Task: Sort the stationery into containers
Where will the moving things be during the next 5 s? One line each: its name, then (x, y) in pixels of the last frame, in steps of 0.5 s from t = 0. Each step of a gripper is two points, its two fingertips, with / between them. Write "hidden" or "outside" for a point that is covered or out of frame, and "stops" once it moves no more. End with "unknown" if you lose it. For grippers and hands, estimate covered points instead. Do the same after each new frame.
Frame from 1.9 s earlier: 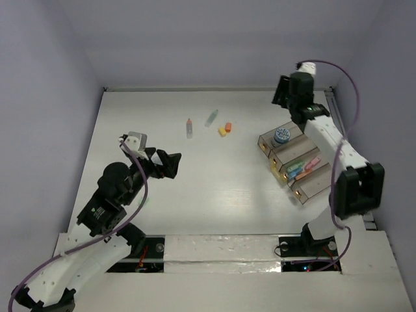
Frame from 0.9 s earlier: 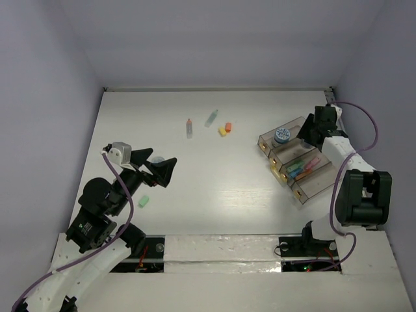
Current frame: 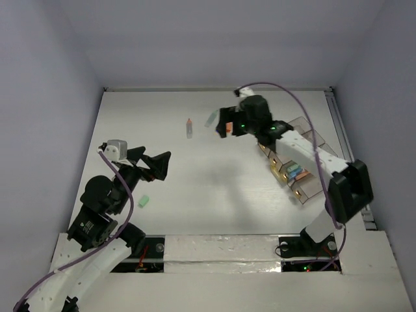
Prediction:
clear jar of blue clips: hidden (157, 164) (158, 164) hidden hidden hidden (286, 154) stops
left gripper: (144, 147)/(170, 152) (121, 149)/(147, 144) (119, 148)/(146, 144) (121, 147)/(148, 144) (124, 147)/(150, 145) (125, 147)/(151, 145) (125, 148)/(151, 146) (128, 146)/(154, 144) (126, 134)/(152, 132) (113, 130)/(140, 124) (111, 134)/(138, 127)
right gripper: (222, 137)/(237, 135) (161, 161)/(177, 178) (151, 162)/(164, 178) (210, 139)/(222, 149) (265, 126)/(276, 131) (277, 149)/(289, 154) (276, 151)/(290, 159) (263, 143)/(276, 148) (195, 171)/(210, 172) (147, 197)/(165, 207) (140, 200)/(158, 212)

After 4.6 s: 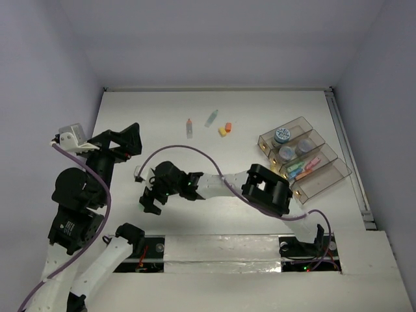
green highlighter cap: (144, 201) hidden hidden hidden (205, 165) stops
green highlighter body: (211, 118) (211, 118) (211, 118) (211, 118) (211, 118) hidden hidden hidden (209, 111) (210, 138) (207, 152)
left gripper: (109, 131)/(137, 123) (112, 134)/(139, 128) (119, 136)/(145, 131) (132, 135)/(157, 134) (138, 138)/(161, 138) (143, 141)/(166, 140) (141, 142)/(165, 142) (142, 142)/(166, 144) (152, 143)/(173, 146) (161, 147)/(188, 156) (174, 145)/(200, 157)
right gripper: (140, 201)/(159, 214) (141, 198)/(159, 211) (154, 185)/(168, 198) (195, 157)/(205, 173) (199, 143)/(209, 153) (202, 122)/(214, 122) (204, 123)/(212, 123) (205, 122)/(212, 124) (207, 118)/(213, 125) (209, 145)/(216, 152) (206, 159)/(213, 168)

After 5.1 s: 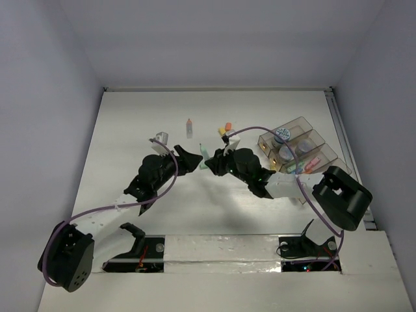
green highlighter body: (205, 155) (202, 158) (204, 164) (210, 175) (213, 178) (213, 178) (213, 176) (208, 172) (196, 161) (185, 159) (183, 159)
left gripper: (177, 145)/(203, 157) (180, 146)/(205, 157) (190, 155)/(209, 164) (206, 170)/(214, 175) (211, 175)/(216, 180) (212, 175)/(217, 182) (211, 177)/(217, 184) (208, 175)/(215, 181) (199, 167)/(205, 169) (187, 163)/(194, 165) (185, 163)/(192, 165)
right gripper: (205, 162)/(213, 171) (202, 165)/(211, 174) (206, 164)/(212, 173) (217, 160)/(214, 168) (218, 162)/(214, 169) (216, 165)/(213, 170) (215, 165)/(212, 170) (216, 163)/(212, 168) (217, 160)/(211, 168) (205, 165)/(203, 173) (193, 168)/(205, 170)

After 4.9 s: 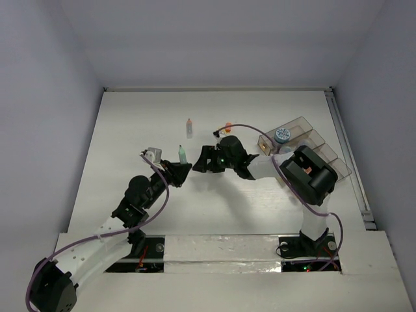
green highlighter body: (183, 159) (183, 159) (181, 158) (178, 157) stops
left gripper: (185, 163)/(192, 164) (185, 163)/(192, 165) (183, 162)/(190, 164) (180, 162)/(188, 163) stops
right gripper: (193, 169)/(205, 172) (193, 162)/(205, 164) (194, 153)/(200, 165) (190, 150)/(201, 169) (187, 155)/(205, 171) (188, 155)/(207, 170) (193, 156)/(211, 171) (191, 154)/(211, 166) (188, 153)/(205, 164) (191, 154)/(207, 166) (193, 151)/(206, 164)

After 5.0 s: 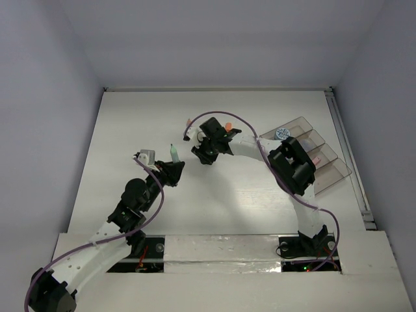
green highlighter cap: hidden hidden (204, 128) (188, 137) (183, 144) (183, 144) (183, 147) (183, 148) (184, 150) stops
green highlighter body: (176, 157) (179, 159) (188, 162) stops
left gripper: (177, 162)/(185, 162) (181, 163)/(188, 164) (188, 167)/(196, 169) stops
right gripper: (193, 151)/(206, 164) (198, 147)/(209, 162) (200, 130)/(207, 137) (184, 139)/(192, 145) (179, 145)/(187, 151) (179, 145)/(186, 151) (178, 148)/(186, 154) (178, 150)/(186, 156) stops

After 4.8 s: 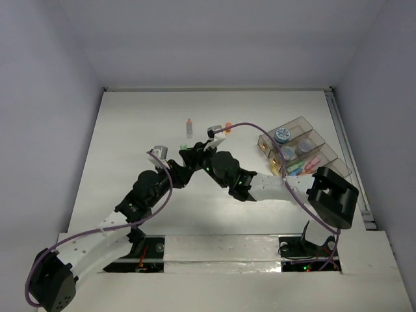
green highlighter cap: (184, 150) (188, 151) (192, 144) (197, 142) (203, 129) (275, 134) hidden hidden hidden hidden hidden
green highlighter body: (185, 161) (188, 162) (192, 155) (196, 153) (202, 142) (268, 145) (305, 171) (314, 185) stops
left gripper: (185, 166)/(194, 168) (189, 167)/(197, 170) (192, 161)/(199, 163) (194, 159)/(203, 162) (187, 151)/(201, 157) (183, 165)/(198, 171) (183, 170)/(197, 179) (182, 171)/(197, 181) (181, 170)/(196, 180) (180, 170)/(194, 177) (178, 169)/(185, 172)
right gripper: (179, 151)/(187, 156) (183, 152)/(191, 157) (187, 146)/(195, 150) (192, 144)/(199, 149) (199, 130)/(205, 136) (271, 136)/(277, 130) (307, 162)/(313, 165) (314, 178)/(321, 187) (315, 177)/(322, 190) (302, 152)/(308, 160) (234, 138)/(242, 140)

